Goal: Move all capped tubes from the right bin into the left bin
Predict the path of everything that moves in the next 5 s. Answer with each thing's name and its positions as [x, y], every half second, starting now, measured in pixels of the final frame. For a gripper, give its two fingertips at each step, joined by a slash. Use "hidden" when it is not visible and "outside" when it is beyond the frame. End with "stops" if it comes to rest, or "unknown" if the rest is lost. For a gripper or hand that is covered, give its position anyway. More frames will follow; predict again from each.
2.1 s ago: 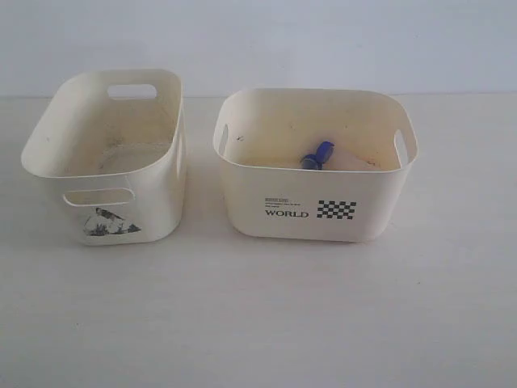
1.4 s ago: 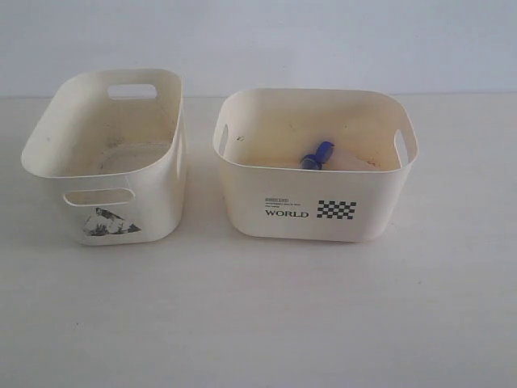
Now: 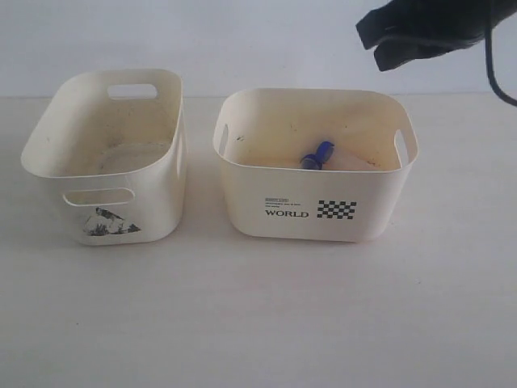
clear tube with blue cap: [344, 162] [344, 162] [344, 162] [344, 162] [344, 162] [344, 141] [343, 120] [230, 90] [80, 103] [106, 172] [108, 176]
robot's right gripper: [376, 59]/[376, 59] [329, 94]/[344, 89] [303, 123]/[335, 99] [306, 136]/[340, 112] [333, 172]/[361, 143] [333, 185]/[356, 155] [344, 168]/[358, 154] [208, 89]/[226, 72] [41, 114]/[90, 79] [159, 101]/[161, 99] [331, 110]/[331, 110]

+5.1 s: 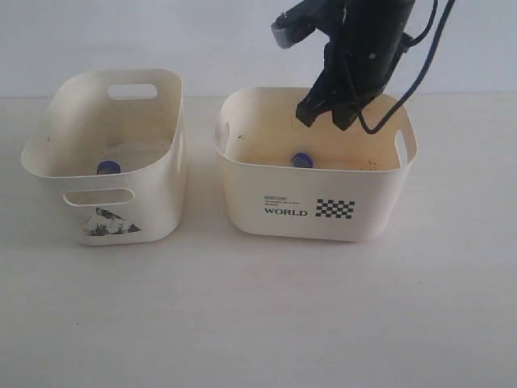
clear tube with blue cap: [108, 176] [97, 178] stops
robot's right gripper: [337, 122]/[337, 122] [309, 173]/[332, 152] [296, 181]/[327, 159] [308, 195]/[322, 184] [311, 89]/[311, 89] [313, 110]/[318, 108] [283, 169]/[329, 148] [282, 192]/[327, 173] [304, 196]/[309, 194] [298, 118]/[298, 117] [284, 138]/[324, 124]

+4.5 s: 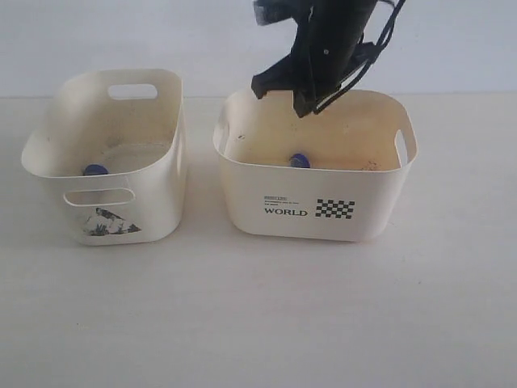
clear tube with blue cap: [298, 171] [298, 171] [298, 171] [298, 171] [298, 171] hidden [271, 153] [220, 160] [170, 167] hidden hidden
robot's right gripper: [298, 111]/[298, 111] [282, 140]/[326, 126] [271, 144]/[310, 147] [255, 152]/[309, 166] [259, 180]/[308, 199] [279, 198]/[300, 204] [270, 95]/[295, 97] [76, 79]/[104, 74] [89, 109]/[131, 102] [145, 50]/[145, 50] [288, 89]/[288, 89]

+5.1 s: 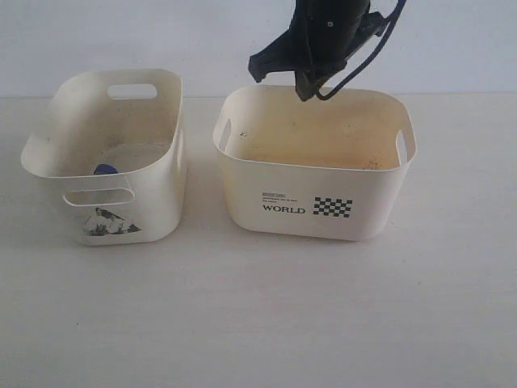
robot's right gripper: [299, 94]/[299, 94] [324, 124]/[324, 124] [325, 124]/[325, 124] [323, 122]/[323, 122] [325, 124]/[325, 123] [321, 144]/[325, 143] [299, 161]/[347, 153] [318, 173]/[364, 162] [326, 196]/[371, 183] [324, 201]/[369, 188] [319, 200]/[341, 196]

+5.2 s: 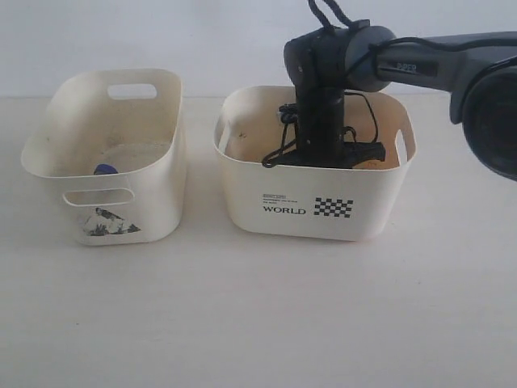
clear tube with orange cap: hidden [326, 150] [324, 134] [179, 73] hidden hidden hidden hidden hidden hidden hidden
robot's right gripper: [312, 207]/[333, 204] [309, 152]/[332, 148] [303, 128]/[327, 123] [123, 52]/[151, 45] [64, 75]/[117, 56] [234, 51]/[236, 51] [298, 132]/[300, 131] [280, 137]/[354, 123] [295, 182]/[362, 163] [313, 194]/[380, 180] [316, 201]/[381, 186]

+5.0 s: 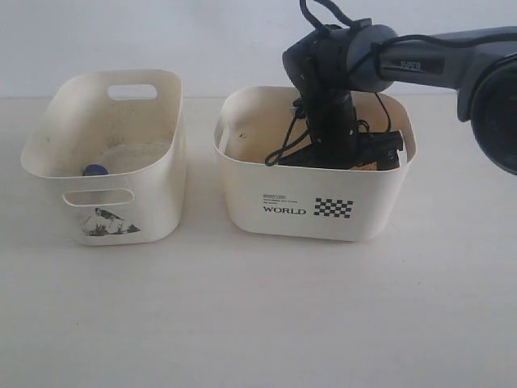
cream bin with WORLD print: [315, 162] [324, 156] [322, 158] [315, 163] stops
robot's right gripper: [316, 201]/[381, 186] [320, 202]/[370, 191] [341, 207]/[341, 207] [334, 124]/[334, 124] [336, 96]/[336, 96] [291, 106]/[333, 97] [300, 133]/[343, 125] [305, 146]/[349, 137] [306, 149]/[350, 141] [305, 149]/[349, 142] [305, 152]/[349, 145]

